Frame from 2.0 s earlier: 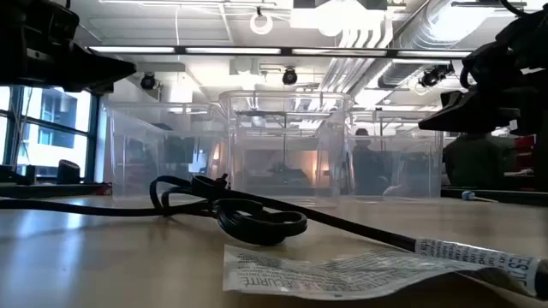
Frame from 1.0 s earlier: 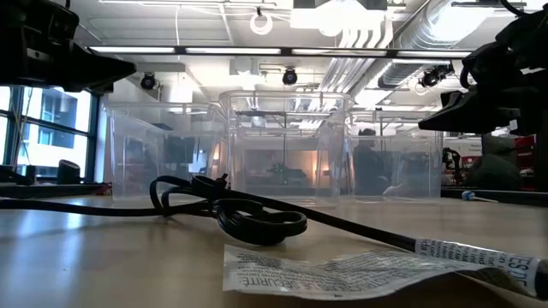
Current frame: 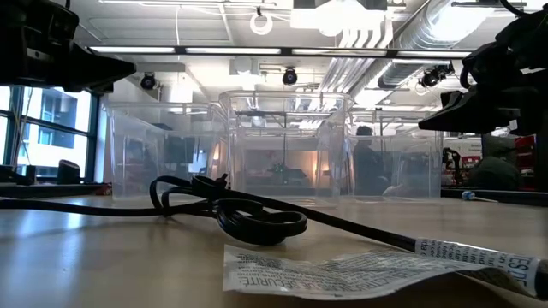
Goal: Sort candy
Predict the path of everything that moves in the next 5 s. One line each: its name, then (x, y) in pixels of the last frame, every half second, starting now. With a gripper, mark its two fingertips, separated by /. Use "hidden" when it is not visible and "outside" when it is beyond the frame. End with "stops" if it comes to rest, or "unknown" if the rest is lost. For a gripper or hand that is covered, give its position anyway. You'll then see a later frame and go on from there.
robot's left gripper: (135, 69)/(135, 69) (135, 69)/(135, 69) (135, 69)/(135, 69) (135, 69)/(135, 69) (135, 69)/(135, 69) (135, 69)/(135, 69) (135, 69)/(135, 69) (135, 43)/(135, 43) outside outside outside
robot's right gripper: (420, 128)/(420, 128) (420, 128)/(420, 128) (420, 128)/(420, 128) (420, 128)/(420, 128) (420, 128)/(420, 128) (420, 128)/(420, 128) (408, 66)/(408, 66) (423, 14)/(423, 14) (430, 1)/(430, 1) (419, 0)/(419, 0) (401, 26)/(401, 26)

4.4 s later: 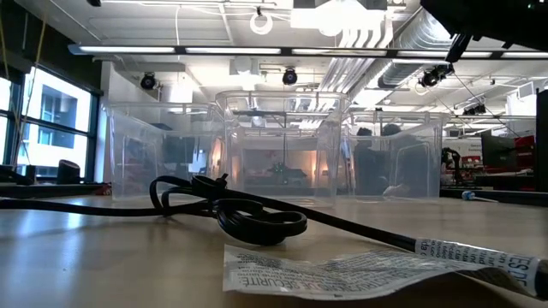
clear plastic bin: (168, 151) (168, 151) (168, 151) (168, 151) (168, 151) (159, 141) (158, 139) (162, 146) stops
robot's left gripper: outside outside (166, 51)/(166, 51) (164, 90)/(167, 90) (146, 123)/(157, 125) (141, 153)/(155, 155) (145, 153)/(158, 154) (143, 119)/(157, 120) (141, 131)/(155, 134) (132, 145)/(146, 151) (140, 179)/(154, 182)
robot's right gripper: (419, 1)/(419, 1) (405, 21)/(405, 21) (394, 37)/(394, 37) (393, 43)/(393, 43) (387, 60)/(387, 60) (380, 81)/(380, 81) (378, 81)/(378, 81) (378, 81)/(378, 81) (378, 81)/(378, 81) (379, 88)/(379, 88) (379, 92)/(379, 93)

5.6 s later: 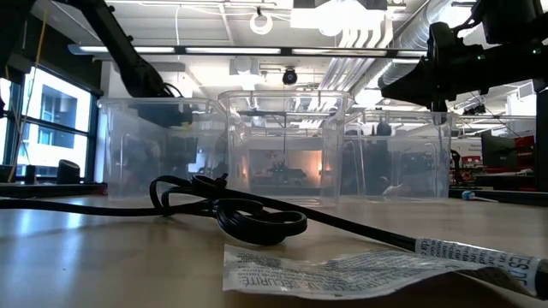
clear plastic bin: (164, 149) (161, 147) (156, 145) (153, 144) (152, 143) (151, 143) (139, 139) (130, 135) stops
robot's left gripper: (150, 188)/(164, 189) (154, 189)/(167, 191) (154, 191)/(166, 194) (154, 190)/(160, 193) (161, 187)/(161, 187) (148, 184)/(150, 184) (157, 187)/(168, 188) (161, 184)/(171, 186) (153, 168)/(165, 170) (144, 172)/(157, 173) (143, 183)/(155, 184)
robot's right gripper: (380, 94)/(380, 94) (380, 94)/(380, 94) (380, 95)/(380, 95) (380, 96)/(380, 96) (380, 96)/(380, 96) (382, 101)/(382, 101) (384, 109)/(384, 109) stops

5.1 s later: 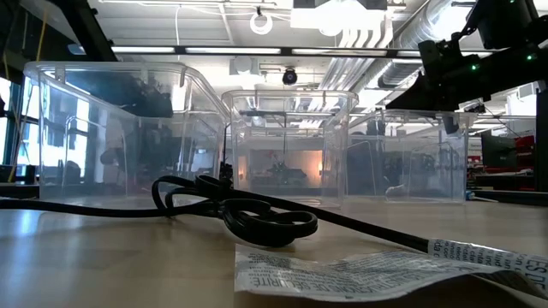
robot's left gripper: (143, 184)/(154, 185) (142, 184)/(153, 184) (142, 174)/(153, 175) (140, 186)/(150, 188) (145, 192)/(146, 192) (147, 148)/(148, 148) (136, 177)/(145, 179) (118, 172)/(129, 180) (121, 184)/(128, 193) (117, 191)/(118, 193) (131, 153)/(131, 153)

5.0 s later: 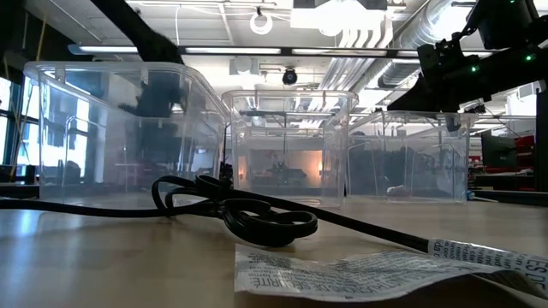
clear plastic bin: (128, 135) (128, 135) (128, 135) (128, 135) (128, 135) (128, 135) (128, 135) (128, 135) (128, 135) (122, 134) (117, 134)
clear plastic bin: (408, 156) (408, 156) (408, 156) (408, 156) (408, 156) (408, 156) (408, 156) (408, 156) (397, 154) (384, 153) (379, 153)
red candy packet: hidden hidden (158, 107) (164, 154) (169, 191) (169, 191) (169, 191) (169, 191) (169, 191) (164, 191) (161, 191)
robot's left gripper: (131, 153)/(131, 153) (183, 78)/(183, 78) (161, 107)/(162, 106) (172, 107)/(173, 98) (205, 65)/(209, 56) (223, 58)/(229, 50) (233, 49)/(238, 37) (232, 48)/(236, 34) (232, 52)/(236, 38) (231, 55)/(235, 42) (230, 59)/(235, 46)
robot's right gripper: (387, 113)/(387, 113) (387, 113)/(387, 113) (387, 113)/(387, 113) (379, 71)/(379, 71) (369, 39)/(375, 44) (389, 87)/(406, 89) (400, 126)/(417, 128) (405, 134)/(423, 134) (404, 149)/(418, 148) (395, 149)/(410, 150) (400, 162)/(415, 164)

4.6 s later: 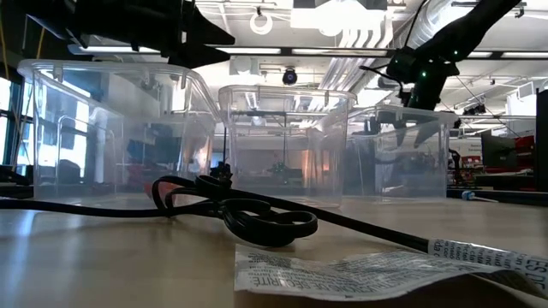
clear plastic bin: (120, 134) (116, 134) (113, 134) (110, 133) stops
clear plastic bin: (382, 153) (378, 153) (374, 153) (371, 152) stops
small orange-red candy: hidden hidden hidden hidden hidden (308, 67) (254, 51) (198, 99) (154, 176) (146, 191) (146, 191)
robot's left gripper: (231, 56)/(235, 42) (230, 59)/(235, 46) (230, 63)/(234, 50) (227, 51)/(230, 37) (218, 29)/(221, 14) outside outside outside outside outside (217, 5)/outside
robot's right gripper: (399, 147)/(414, 148) (398, 172)/(413, 174) (389, 194)/(404, 196) (403, 196)/(404, 196) (397, 140)/(397, 140) (344, 83)/(344, 83) (250, 49)/(250, 49) (181, 54)/(182, 56) (190, 73)/(199, 86) (301, 61)/(312, 62) (400, 98)/(419, 97)

